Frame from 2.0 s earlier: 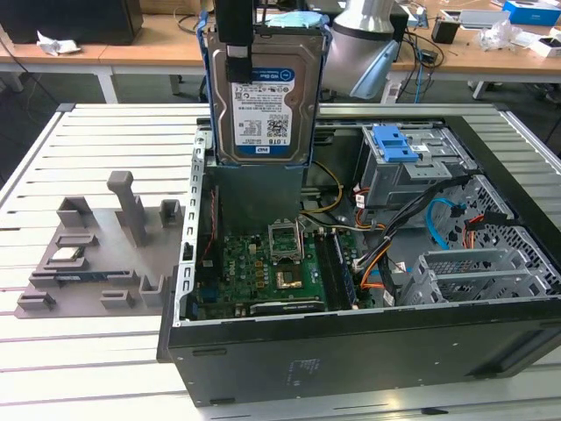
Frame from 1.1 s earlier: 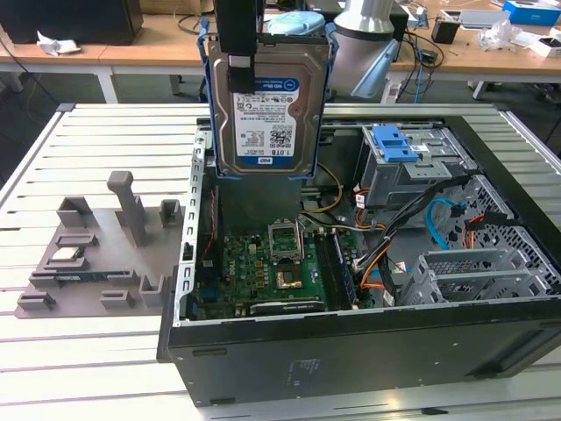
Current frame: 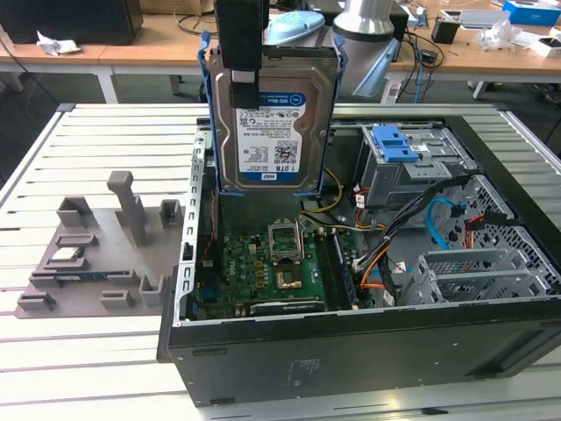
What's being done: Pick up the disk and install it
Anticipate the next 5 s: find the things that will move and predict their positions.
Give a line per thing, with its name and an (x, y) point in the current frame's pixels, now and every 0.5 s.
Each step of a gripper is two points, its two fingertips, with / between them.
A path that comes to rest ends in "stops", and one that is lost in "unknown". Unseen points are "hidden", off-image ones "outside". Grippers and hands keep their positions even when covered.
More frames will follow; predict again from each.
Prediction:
hard disk in blue caddy: (273, 119) (276, 126) (280, 135) (283, 143) (287, 150) (290, 156) (294, 163) (297, 170) (300, 176) (303, 182) (305, 188)
gripper: (245, 88)/(243, 104) (246, 93)/(244, 109) (248, 97)/(246, 114) (254, 112)/(252, 130) (256, 117)/(255, 136) (259, 123)/(258, 143) (261, 129)/(260, 150) (264, 135)/(263, 158) (266, 141)/(265, 164) (268, 146)/(267, 170) (270, 151)/(269, 175)

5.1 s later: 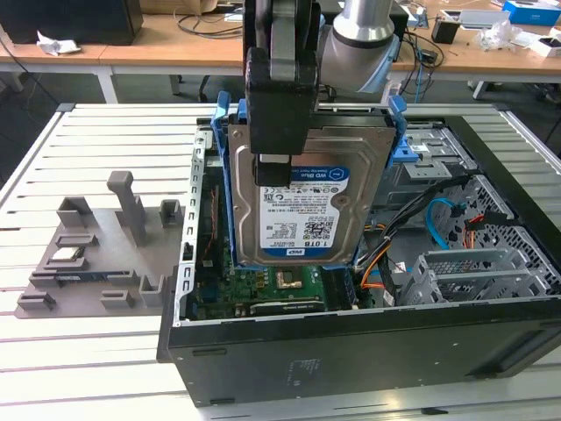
hard disk in blue caddy: (306, 189) (310, 199) (315, 206) (321, 210) (333, 209) (356, 208) (390, 207) (433, 206) (474, 205) (491, 206) (505, 202)
gripper: (270, 152)/(269, 177) (272, 160)/(271, 187) (275, 172)/(274, 200) (282, 172)/(284, 200) (287, 173)/(293, 201) (317, 173)/(326, 201) (361, 173)/(373, 201) (395, 174)/(410, 201) (448, 172)/(467, 198) (473, 177)/(492, 202) (489, 173)/(508, 196)

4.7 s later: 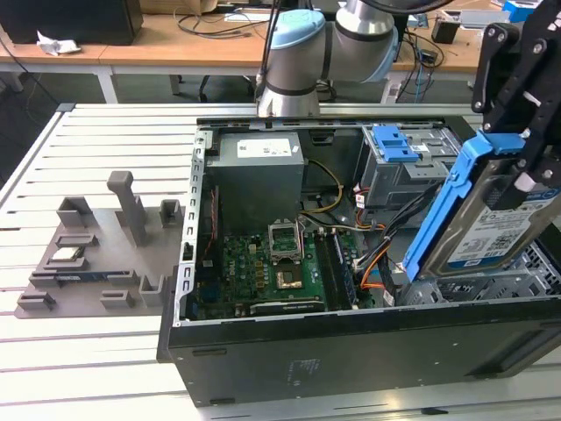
hard disk in blue caddy: (498, 206) (509, 200) (517, 196) (520, 195) (520, 195) (519, 194) (519, 194) (514, 197) (509, 201) (506, 204) (502, 208)
gripper: (480, 177)/(499, 201) (493, 171)/(512, 193) (507, 165)/(526, 187) (512, 165)/(532, 186) (512, 165)/(532, 186) (512, 165)/(532, 186) (513, 166)/(529, 187) (512, 166)/(529, 188) (503, 173)/(519, 194) (500, 176)/(516, 196) (496, 181)/(511, 202)

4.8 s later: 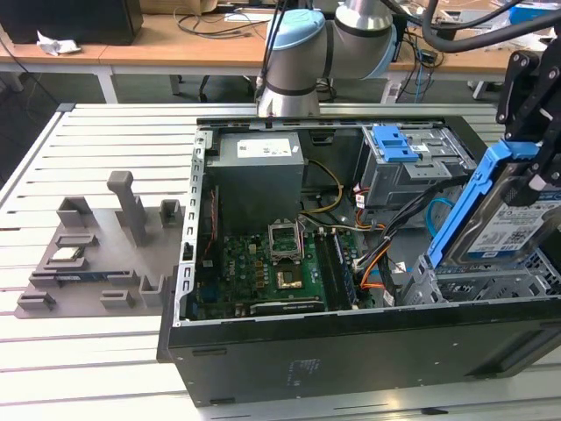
hard disk in blue caddy: (504, 206) (500, 212) (496, 217) (492, 223) (489, 228) (485, 233) (482, 238) (475, 251) (462, 278) stops
gripper: (498, 179)/(513, 200) (494, 184)/(509, 205) (490, 190)/(504, 211) (484, 199)/(498, 220) (479, 207)/(491, 228) (474, 215)/(486, 236) (471, 218)/(483, 239) (471, 218)/(483, 239) (470, 215)/(485, 242) (470, 216)/(485, 241) (475, 225)/(479, 232)

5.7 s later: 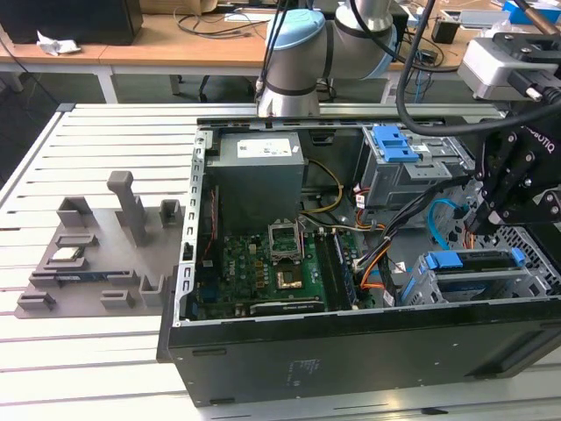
black power connector with red wires: (491, 219) (491, 219) (491, 219) (491, 219) (491, 219) (491, 219) (491, 219) (489, 218) (489, 220) (492, 227) (493, 232)
gripper: (477, 228)/(477, 229) (476, 228)/(477, 229) (474, 222)/(483, 237) (490, 217)/(500, 232) (487, 204)/(496, 217) (486, 206)/(494, 219) (484, 210)/(492, 222) (487, 214)/(489, 218) (487, 215)/(490, 219) (491, 224)/(494, 228) (494, 234)/(497, 238)

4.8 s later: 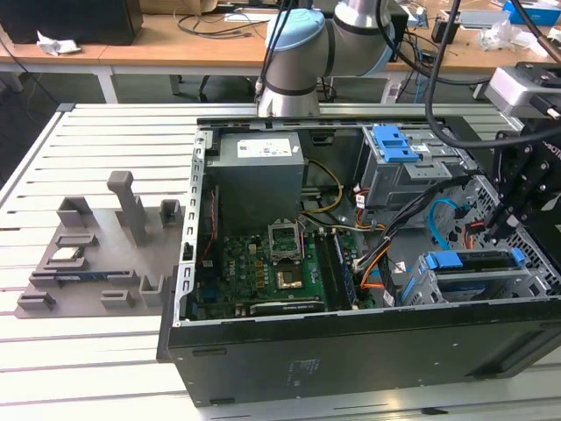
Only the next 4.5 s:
black power connector with red wires: (494, 231) (493, 235) (492, 238) (491, 242) (489, 244) stops
gripper: (493, 229)/(496, 234) (493, 240)/(496, 244) (492, 241)/(494, 245) (490, 242)/(493, 247) (489, 243)/(492, 248) (488, 244)/(490, 249) (486, 247)/(489, 251) (485, 248)/(487, 252) (483, 245)/(489, 255) (493, 232)/(499, 242)

